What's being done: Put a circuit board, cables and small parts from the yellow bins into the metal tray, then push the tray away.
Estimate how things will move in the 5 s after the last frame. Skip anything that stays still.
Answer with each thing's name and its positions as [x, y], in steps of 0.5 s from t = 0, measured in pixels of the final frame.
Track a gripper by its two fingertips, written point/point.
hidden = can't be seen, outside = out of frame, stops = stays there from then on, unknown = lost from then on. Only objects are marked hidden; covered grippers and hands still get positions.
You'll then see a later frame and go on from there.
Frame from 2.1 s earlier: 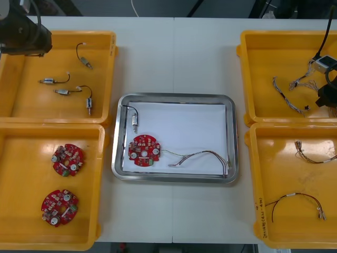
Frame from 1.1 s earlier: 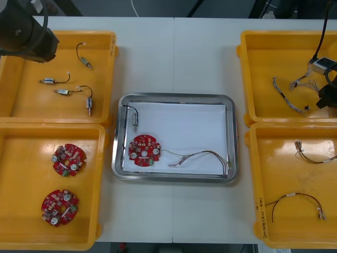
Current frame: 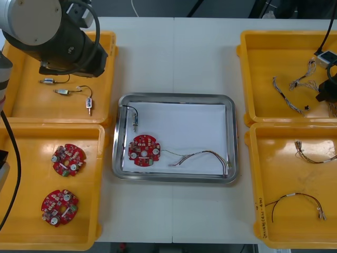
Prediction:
grey and white wire harness: [322, 95] [322, 95] [322, 95] [322, 95] [322, 95] [321, 91] [319, 82] [328, 52] [314, 37] [271, 54] [231, 86]
robot's left gripper: [94, 72]/[89, 71] [99, 74]/[94, 74] [99, 77]/[94, 76] [96, 77]/[91, 77] [95, 77]/[90, 76] stops
robot's right gripper: [317, 100]/[329, 93] [316, 107]/[329, 99] [316, 107]/[329, 100] [315, 106]/[328, 99] [318, 103]/[322, 101] [320, 100]/[320, 100] [325, 87]/[326, 87] outside [332, 39]/[332, 39] [276, 53]/[276, 53] [233, 88]/[233, 87]

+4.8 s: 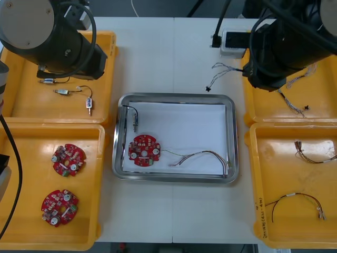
grey and white wire harness: [236, 75] [223, 102] [213, 117] [204, 124] [198, 131] stops
robot's left gripper: [95, 74]/[90, 74] [95, 74]/[90, 74] [94, 73]/[89, 73] [94, 73]/[89, 73] [94, 73]/[89, 73] [94, 73]/[89, 73] [94, 73]/[89, 73] [94, 73]/[89, 73] [94, 73]/[89, 73] [95, 74]/[90, 73] [105, 80]/[100, 80]
robot's right gripper: [244, 75]/[244, 75] [225, 103]/[225, 102] [217, 115]/[217, 115] [204, 118]/[204, 118] [201, 125]/[201, 125] [202, 133]/[201, 117] [205, 133]/[204, 117] [216, 120]/[216, 102] [226, 108]/[233, 91] [272, 110]/[288, 98] [320, 130]/outside

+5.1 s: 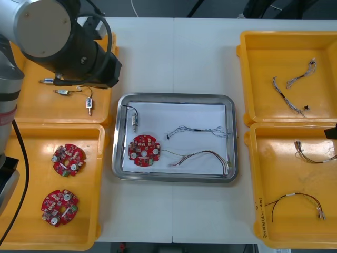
robot's left gripper: [110, 83]/[105, 83] [133, 96]/[128, 96] [149, 109]/[145, 108] [151, 115]/[147, 115] [152, 119]/[146, 118] [158, 118]/[142, 116] [151, 115]/[133, 113] [122, 98]/[104, 98] [97, 84]/[78, 86] [67, 93]/[48, 95] [47, 110]/[27, 111]
robot's right gripper: [326, 134]/outside [333, 141]/outside [325, 149]/outside [324, 150]/outside [323, 150]/outside [322, 150]/outside [321, 150]/outside [299, 147]/[316, 144] [252, 132]/[266, 123] [206, 151]/[215, 135] [189, 177]/[194, 158]

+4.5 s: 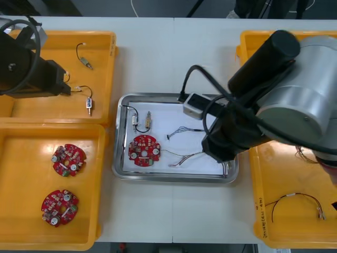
small brass-tinted motor with black lead: [145, 123] [145, 123] [145, 123] [145, 123] [145, 123] [145, 123] [145, 123] [145, 112] [145, 102] [145, 91] [148, 80]
metal tray: [175, 138] [175, 138] [175, 138] [175, 138] [175, 138] [175, 138] [175, 138] [175, 125] [175, 113] [175, 100] [178, 87]
round red circuit board: [144, 151] [144, 151] [144, 151] [144, 151] [144, 151] [144, 151] [144, 151] [145, 139] [146, 127] [147, 115] [150, 103]
small silver motor with black lead: [133, 118] [133, 118] [133, 118] [133, 118] [133, 118] [133, 118] [133, 118] [133, 108] [133, 98] [133, 87] [136, 77]
multicoloured wire harness: [199, 160] [199, 160] [199, 160] [199, 160] [199, 160] [199, 160] [199, 160] [199, 146] [200, 132] [200, 118] [202, 104]
robot's left gripper: [67, 93]/[48, 95] [47, 110]/[27, 111] [32, 117]/[11, 120] [19, 126]/outside [17, 131]/outside [17, 136]/outside stops
robot's right gripper: [206, 151]/[215, 135] [189, 177]/[194, 158] [176, 179]/[180, 161] [175, 185]/[176, 166] [179, 189]/[179, 171] [175, 188]/[176, 170] [176, 187]/[176, 172] [176, 180]/[176, 175] [177, 157]/[176, 152] [180, 139]/[180, 135] [183, 123]/[182, 119]

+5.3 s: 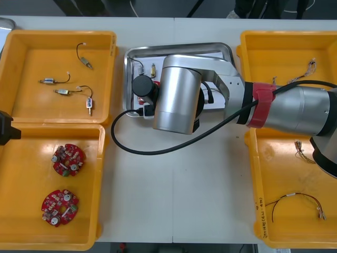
small brass-tinted motor with black lead: [151, 72] [152, 62] [151, 54] hidden hidden [152, 42] stops
metal tray: [180, 79] [180, 69] [178, 61] [178, 56] [178, 52] stops
round red circuit board: [152, 94] [152, 82] [150, 74] [150, 69] [150, 65] stops
small silver motor with black lead: [139, 69] [141, 58] [140, 50] [140, 43] [141, 39] stops
multicoloured wire harness: [203, 95] [202, 85] [199, 78] [198, 74] [198, 70] stops
robot's right gripper: [186, 115]/[185, 111] [185, 103]/[185, 99] [181, 95]/[181, 91] [178, 89]/[179, 85] [178, 85]/[178, 81] [179, 86]/[179, 78] [180, 90]/[182, 74] [186, 89]/[189, 72] [203, 79]/[213, 62] [247, 95]/[263, 85] [310, 109]/[330, 104]

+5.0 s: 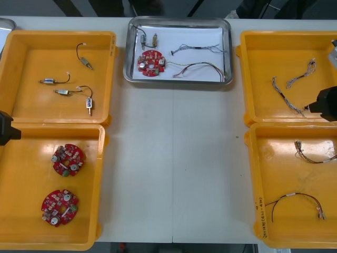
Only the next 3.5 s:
robot's right gripper: [310, 109]/[330, 104] [322, 131]/outside [320, 134]/outside [323, 130]/outside outside stops

